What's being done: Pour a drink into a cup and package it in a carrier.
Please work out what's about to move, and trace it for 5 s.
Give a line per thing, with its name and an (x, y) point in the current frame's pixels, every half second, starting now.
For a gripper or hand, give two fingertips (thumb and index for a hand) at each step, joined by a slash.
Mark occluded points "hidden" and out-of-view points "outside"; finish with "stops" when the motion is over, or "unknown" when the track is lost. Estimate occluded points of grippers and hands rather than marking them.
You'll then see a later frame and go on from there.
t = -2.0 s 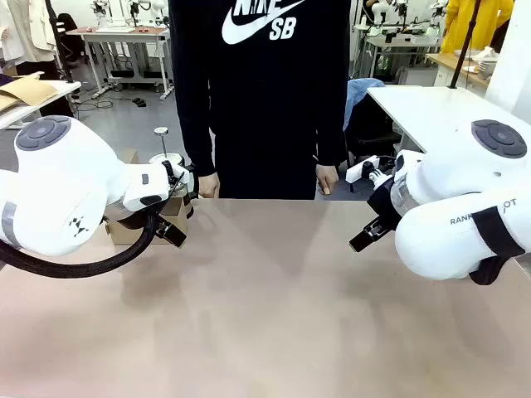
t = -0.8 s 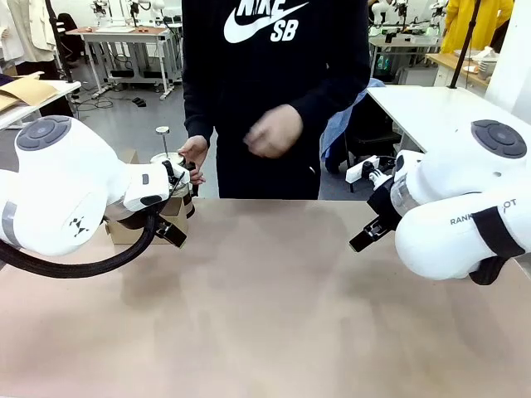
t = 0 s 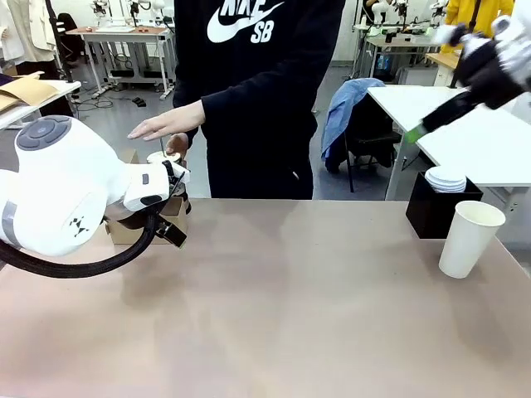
glass French press: (169, 184) (169, 184) (169, 184) (169, 184) (169, 184) (169, 184) (173, 135) (179, 130) (184, 124) (200, 118) (225, 119)
hand on the left: (168, 152)/(179, 163) (168, 152)/(179, 163) (168, 153)/(179, 163) (169, 154)/(180, 164) (170, 155)/(180, 164) (170, 155)/(180, 164) (170, 108)/(179, 119) (174, 100)/(182, 111) (178, 93)/(185, 104) (192, 85)/(196, 98) (218, 83)/(212, 98)
hand on the right: (149, 127)/(128, 137) (149, 129)/(128, 140) (155, 121)/(129, 147) (155, 126)/(134, 151) (155, 133)/(138, 157) (154, 135)/(138, 156) (166, 91)/(150, 99) (174, 85)/(157, 90) (181, 79)/(165, 81) (200, 73)/(184, 73) (228, 73)/(213, 72)
robot's right gripper: (430, 133)/(408, 141) (525, 136)/(528, 148) outside outside outside (511, 223)/(524, 244) (512, 224)/(524, 245) (499, 228)/(514, 249) (488, 228)/(504, 249) (479, 229)/(494, 250) (458, 232)/(472, 252)

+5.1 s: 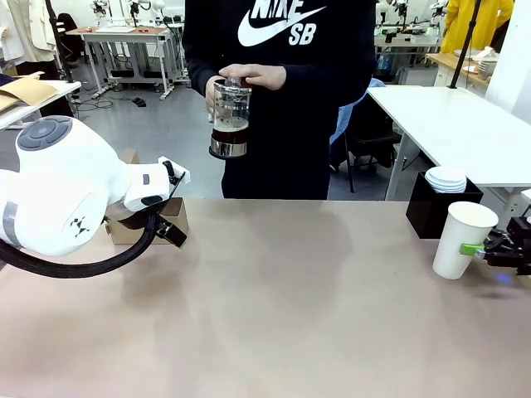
glass French press: (230, 119) (238, 125) (237, 124) (235, 120) (241, 123) (256, 116) (272, 118) (289, 126) (296, 130) (297, 130) (301, 127)
white paper cup: (463, 240) (460, 239) (460, 238) (462, 208) (397, 159) (346, 163) (326, 167) (327, 172) stops
hand on the left: (223, 83)/(216, 99) (232, 88)/(225, 104) (231, 87)/(223, 104) (229, 86)/(221, 102) (235, 86)/(227, 104) (248, 81)/(242, 100) (267, 83)/(261, 101) (290, 91)/(283, 105) (303, 93)/(297, 108) (310, 93)/(306, 108) (318, 89)/(314, 107)
hand on the right: (234, 73)/(219, 72) (236, 74)/(232, 81) (239, 71)/(232, 80) (239, 67)/(234, 76) (246, 67)/(243, 80) (259, 66)/(263, 75) (274, 71)/(285, 82) (291, 80)/(310, 96) (301, 88)/(326, 108) (306, 92)/(331, 116) (312, 94)/(334, 121)
robot's right gripper: (455, 232)/(468, 252) (445, 233)/(458, 252) (444, 235)/(455, 251) (450, 201)/(454, 214) (393, 152)/(386, 163) (331, 152)/(320, 159) (325, 168)/(313, 174) stops

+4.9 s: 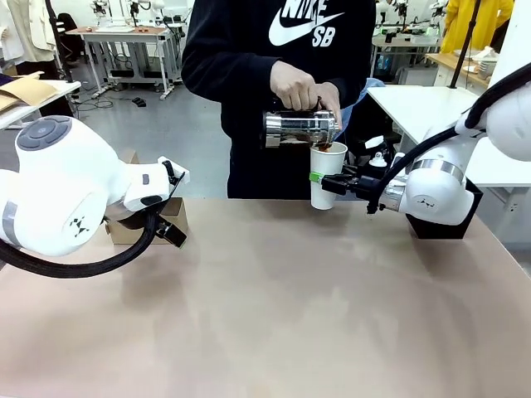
glass French press: (300, 128) (304, 125) (297, 135) (262, 146) (188, 171) (156, 184) stops
hand on the left: (317, 89)/(313, 107) (324, 88)/(319, 105) (296, 102)/(290, 118) (250, 116)/(248, 131) (191, 139)/(195, 150) (163, 152)/(172, 161) (168, 162)/(173, 173) (208, 197)/(202, 205) (240, 190)/(240, 200) (272, 183)/(279, 196) (298, 177)/(311, 192)
hand on the right: (311, 94)/(334, 121) (315, 95)/(336, 123) (296, 85)/(313, 107) (255, 84)/(257, 104) (187, 108)/(177, 134) (154, 123)/(139, 152) (221, 129)/(223, 148) (324, 166)/(330, 177) (334, 139)/(342, 153) (343, 111)/(354, 130) (346, 95)/(358, 116)

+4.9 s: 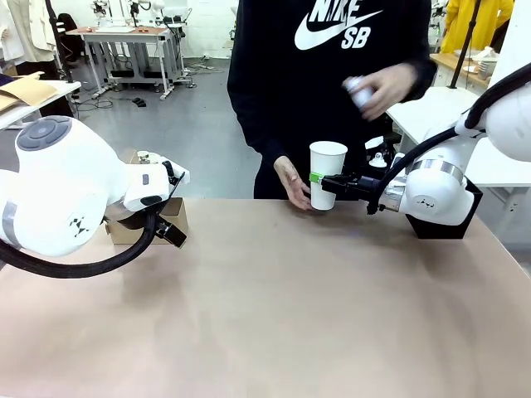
glass French press: (156, 184) (156, 184) (156, 184) (156, 184) (156, 184) (156, 184) (156, 184) (176, 178) (226, 164) (276, 150) (358, 132)
white paper cup: (327, 175) (327, 176) (327, 177) (328, 177) (328, 177) (328, 177) (331, 165) (338, 142) (345, 114) (353, 86) (353, 86)
white plastic lid: (360, 93) (345, 123) (330, 153) (330, 150) (330, 150) (330, 150) (334, 137) (342, 109) (351, 74) (360, 39) (360, 39)
hand on the left: (297, 178)/(310, 192) (304, 174)/(314, 191) (311, 170)/(318, 189) (297, 174)/(310, 191) (209, 191)/(203, 197) (198, 194)/(190, 200) (172, 174)/(173, 182) (170, 146)/(178, 158) (218, 132)/(221, 148) (267, 119)/(265, 138) (335, 107)/(336, 124)
hand on the right: (350, 90)/(363, 111) (329, 119)/(339, 136) (308, 148)/(314, 160) (334, 133)/(344, 148) (317, 170)/(324, 181) (310, 162)/(316, 176) (312, 176)/(317, 184) (320, 189)/(325, 192) (332, 182)/(335, 186) (344, 174)/(344, 180) outside
robot's right gripper: (325, 171)/(314, 178) (325, 171)/(314, 178) (326, 172)/(315, 178) (326, 172)/(315, 179) (325, 173)/(314, 179) (325, 173)/(314, 179) (325, 173)/(314, 179) (338, 124)/(329, 130) (344, 80)/(337, 86) stops

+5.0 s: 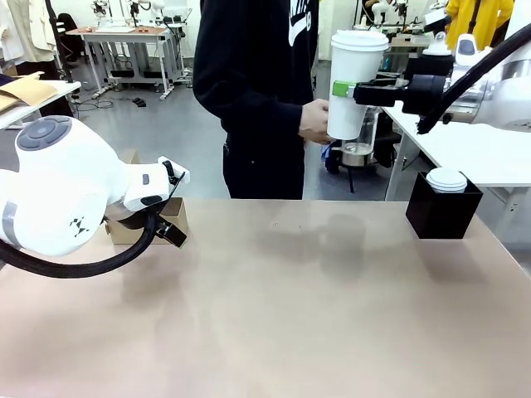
glass French press: (358, 132) (381, 94) (392, 70) hidden hidden hidden hidden hidden hidden hidden hidden
hand on the left: (335, 107)/(336, 124) outside outside outside outside outside outside outside outside outside (373, 148)/(382, 153)
robot's left gripper: (186, 247)/(159, 228) (185, 246)/(158, 227) (164, 198)/(130, 183) (150, 133)/(110, 126) (175, 150)/(137, 148) (173, 154)/(135, 152) (171, 156)/(133, 154) (162, 159)/(123, 157) (141, 166)/(141, 166) (150, 169)/(136, 169) (144, 170)/(143, 170)

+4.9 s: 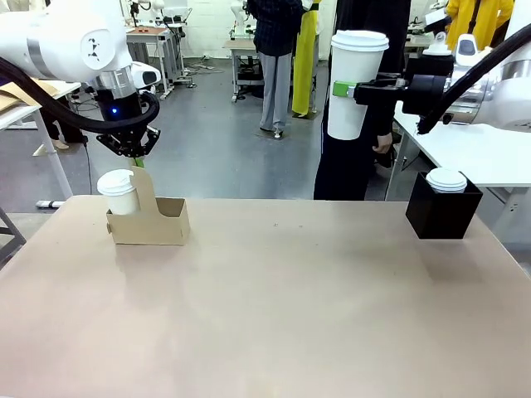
white paper cup: (353, 86) (353, 86) (353, 86) (353, 86) (353, 86) (353, 86) (353, 86) (353, 86) (353, 88) (349, 103) (337, 147)
white plastic lid: (360, 39) (360, 39) (360, 39) (360, 39) (360, 39) (360, 39) (360, 39) (360, 39) (359, 41) (355, 57) (340, 104)
brown cardboard cup carrier: (149, 213) (152, 206) (161, 192) (183, 196) (208, 232) (234, 269) (245, 285) stops
white lidded paper cup: (124, 203) (128, 195) (135, 180) (154, 181) (180, 217) (205, 253) (216, 270) (218, 272) stops
hand on the left: (373, 148)/(382, 153) (373, 148)/(382, 153) (373, 148)/(382, 153) (372, 148)/(381, 153) (371, 149)/(380, 153) (371, 149)/(379, 153) (371, 149)/(380, 153) (372, 149)/(381, 153) (366, 147)/(375, 151) (358, 146)/(367, 150) outside
robot's left gripper: (144, 170)/(143, 170) (145, 170)/(144, 170) (152, 144)/(151, 144) (177, 139)/(176, 139) (205, 178)/(204, 178) (237, 215)/(236, 215) (253, 237)/(252, 237) (253, 237)/(252, 237) (277, 231)/(227, 229) (271, 187)/(219, 187) (211, 160)/(166, 157)
robot's right gripper: (345, 82)/(338, 87) (345, 82)/(338, 87) (345, 81)/(338, 87) (345, 81)/(338, 87) (345, 81)/(338, 87) (345, 81)/(338, 87) (345, 81)/(338, 87) (345, 81)/(338, 87) (345, 81)/(338, 87) (340, 93)/(336, 100) (319, 152)/(326, 162)

